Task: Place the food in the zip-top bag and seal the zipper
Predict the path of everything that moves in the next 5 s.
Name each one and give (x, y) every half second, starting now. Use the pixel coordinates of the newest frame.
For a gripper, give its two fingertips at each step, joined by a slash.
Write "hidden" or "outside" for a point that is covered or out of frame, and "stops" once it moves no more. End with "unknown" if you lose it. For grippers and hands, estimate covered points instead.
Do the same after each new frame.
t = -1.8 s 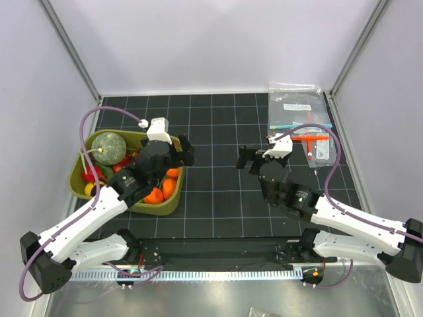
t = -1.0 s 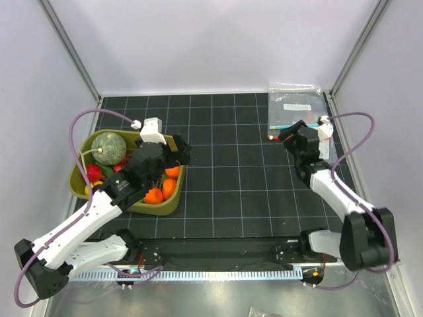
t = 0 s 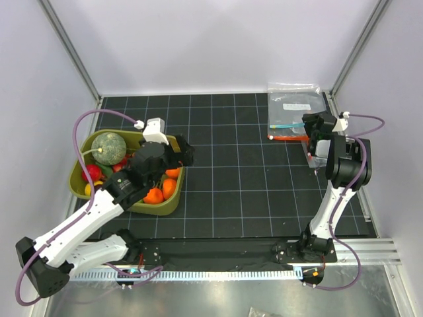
clear zip-top bag with blue zipper: (297, 107) (297, 107) (290, 108) (278, 110) (256, 124) (243, 138) (247, 139) (245, 142) (243, 143) (238, 143) (230, 145)
robot's left gripper: (170, 150)/(193, 147) (171, 151)/(194, 148) (172, 152)/(196, 149) (175, 151)/(198, 150) (198, 153)/(218, 159) (213, 162)/(232, 172) (212, 156)/(231, 167) (218, 160)/(236, 173) (222, 163)/(235, 172) (226, 167)/(226, 167) (222, 163)/(222, 163)
robot's right gripper: (305, 115)/(308, 123) (306, 115)/(309, 123) (305, 118)/(305, 118) (285, 105)/(285, 105) (246, 135)/(246, 135) (239, 149)/(239, 149) (242, 149)/(242, 149) (241, 148)/(241, 148) (236, 151)/(236, 151) (232, 150)/(233, 151) (228, 149)/(238, 152)

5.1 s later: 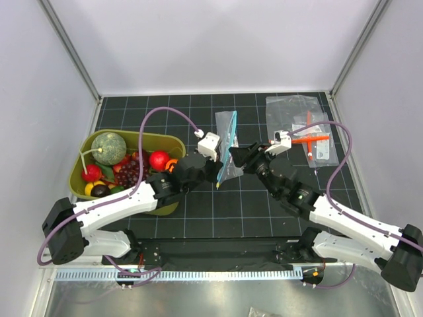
clear zip-top bag with blue zipper: (228, 146) (235, 147) (238, 145) (235, 152) (230, 156) (235, 153) (237, 151) (234, 151) (241, 147) stops
bright red apple: (159, 160) (159, 160) (159, 160) (159, 160) (159, 160) (159, 160) (159, 160) hidden hidden (170, 160) (170, 156)
orange: (173, 168) (173, 168) (173, 168) (173, 168) hidden hidden hidden (173, 170) (173, 170) (179, 170) (181, 172)
bunch of purple grapes: (132, 173) (132, 173) (132, 173) (132, 173) (132, 173) (132, 173) (132, 173) hidden hidden (143, 177) (144, 177)
olive green plastic bin: (128, 172) (128, 172) (128, 172) (128, 172) (128, 172) (128, 172) (128, 172) (128, 172) (128, 172) (134, 171) (137, 170)
green netted melon: (108, 149) (108, 149) (108, 149) (108, 149) (108, 149) (108, 149) (108, 149) (108, 149) (108, 149) (114, 147) (117, 147)
robot's left gripper: (222, 163)/(222, 163) (227, 165)/(227, 165) (218, 159)/(218, 159) (207, 156)/(215, 157) (204, 157)/(204, 157) (208, 157)/(208, 157) (197, 152)/(216, 155) (169, 148)/(193, 148) (152, 157)/(177, 155) (161, 162)/(183, 158) (164, 166)/(179, 162)
robot's right gripper: (231, 148)/(240, 150) (232, 151)/(237, 152) (237, 144)/(237, 144) (221, 155)/(221, 155) (227, 151)/(227, 151) (251, 141)/(251, 141) (241, 147)/(241, 147) (244, 147)/(244, 147) (249, 143)/(249, 143) (247, 144)/(247, 144) (245, 145)/(245, 145)

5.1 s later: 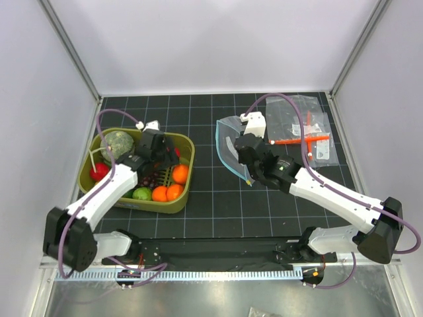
clear zip-top bag with blue zipper: (239, 149) (238, 149) (233, 151) (228, 153) (224, 162) (228, 165) (232, 158) (232, 159) (232, 159) stops
bright red apple: (170, 154) (172, 147) (187, 145) (212, 158) (219, 161) (234, 169) (243, 165) stops
orange: (181, 174) (180, 173) (180, 174) (179, 175) (179, 175) (179, 175) (179, 175) (178, 172) (173, 169) (171, 171) (176, 166)
robot's left gripper: (162, 162)/(177, 158) (165, 157)/(179, 153) (180, 154)/(193, 155) (205, 164)/(217, 169) (200, 161)/(214, 164) (194, 159)/(214, 164) (160, 154)/(184, 150) (159, 162)/(181, 158) (166, 165)/(187, 160) (165, 161)/(178, 158) (162, 157)/(175, 153)
robot's right gripper: (244, 146)/(244, 146) (242, 146)/(242, 146) (237, 147)/(237, 147) (228, 152)/(228, 152) (223, 155)/(223, 155) (227, 152)/(227, 152) (242, 145)/(242, 145) stops

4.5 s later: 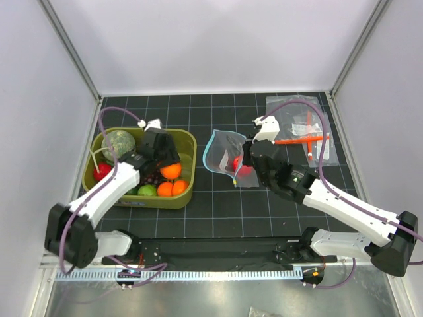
clear zip-top bag with blue zipper: (232, 159) (232, 162) (232, 166) (231, 167) (232, 167) (235, 168) (237, 165) stops
bright red apple: (243, 166) (244, 168) (245, 171) (245, 172) (246, 175) (253, 180) (255, 177) stops
orange: (171, 170) (176, 165) (182, 161) (194, 158) (220, 162) (236, 173) (239, 169) stops
orange: (166, 190) (166, 190) (166, 190) (166, 190) (166, 190) (166, 190) (166, 190) (166, 190) (165, 190) (164, 193) (163, 200)
orange: (180, 188) (180, 188) (180, 188) (180, 188) (180, 188) (180, 188) (180, 188) (180, 188) (179, 188) (178, 192) (177, 199)
robot's left gripper: (164, 160)/(178, 156) (162, 156)/(175, 153) (166, 154)/(178, 151) (196, 142)/(209, 140) (210, 141)/(230, 143) (190, 138)/(214, 140) (147, 168)/(173, 166) (150, 177)/(174, 173) (155, 181)/(177, 177) (156, 181)/(177, 177) (156, 191)/(178, 185)
robot's right gripper: (245, 145)/(245, 145) (244, 146)/(244, 146) (234, 153)/(234, 153) (231, 154)/(231, 154) (237, 153)/(237, 153) (242, 150)/(242, 150) (248, 148)/(248, 148) stops

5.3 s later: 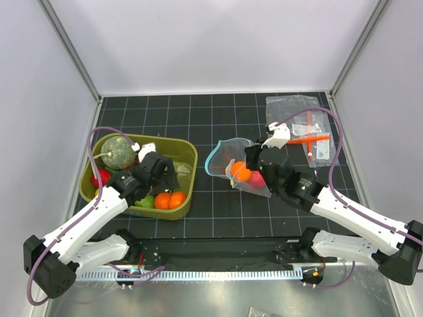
clear zip-top bag with blue zipper: (239, 166) (239, 167) (239, 167) (239, 167) (239, 168) (240, 168) (245, 170) (249, 171) (252, 170) (250, 168) (249, 166)
bright red apple: (257, 178) (257, 178) (257, 178) (257, 178) (257, 178) (259, 179) (262, 181) (266, 184) (267, 183) (267, 180) (266, 176)
orange: (241, 171) (241, 172) (241, 172) (241, 172) (241, 172) (242, 172) (247, 173) (251, 173) (252, 173) (252, 170) (252, 168)
orange: (163, 201) (165, 201) (172, 200) (172, 190) (171, 180) (183, 169) (206, 168) (229, 168) (238, 167) stops
orange: (177, 200) (177, 200) hidden hidden (179, 178) stops
robot's left gripper: (152, 188)/(175, 182) (151, 196)/(176, 194) (159, 206)/(183, 206) (161, 208)/(182, 207) (159, 178)/(181, 174) (189, 165)/(209, 162) (230, 155)/(251, 158) (230, 156)/(253, 161) (211, 165)/(233, 171) (170, 158)/(196, 157) (142, 180)/(166, 171)
robot's right gripper: (247, 149)/(247, 149) (246, 149)/(246, 149) (246, 149)/(246, 149) (246, 150)/(246, 150) (246, 150)/(246, 150) (243, 151)/(243, 151) (252, 150)/(252, 150) (255, 150)/(255, 150) (259, 149)/(259, 149) stops

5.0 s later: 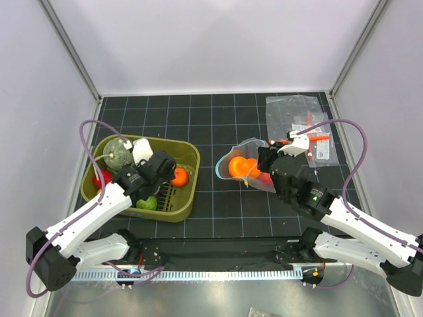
clear zip-top bag with blue zipper: (249, 166) (249, 167) (248, 167) (248, 168) (248, 168) (247, 168) (243, 171) (243, 173) (247, 173) stops
orange: (252, 168) (252, 170) (252, 171) (251, 171) (251, 171) (251, 172) (246, 175) (244, 177) (246, 177) (241, 178) (239, 177)
orange: (239, 166) (238, 168) (238, 169) (237, 169) (237, 169) (237, 170) (233, 177) (230, 180) (233, 182) stops
orange: (179, 177) (178, 179) (177, 182) (175, 185) (174, 187) (174, 187) (174, 187) (174, 187) (174, 187) hidden hidden
bunch of purple grapes: hidden (148, 188) (147, 190) (146, 192) (145, 194) (151, 178) (175, 161) (209, 160) (227, 162) (228, 164) (230, 166)
robot's left gripper: (142, 180)/(166, 171) (126, 197)/(143, 179) (131, 197)/(142, 177) (136, 187)/(139, 182) (136, 184)/(139, 178) (144, 166)/(148, 161) (173, 141)/(178, 137) (218, 144)/(224, 142) (233, 144)/(240, 144) (236, 148)/(243, 149) (239, 152)/(245, 154)
robot's right gripper: (260, 148)/(261, 148) (259, 148)/(260, 149) (258, 149)/(259, 149) (258, 149)/(259, 149) (258, 149)/(258, 149) (257, 149)/(257, 149) (247, 153)/(247, 153) (245, 152)/(245, 152) (248, 152)/(249, 152) stops

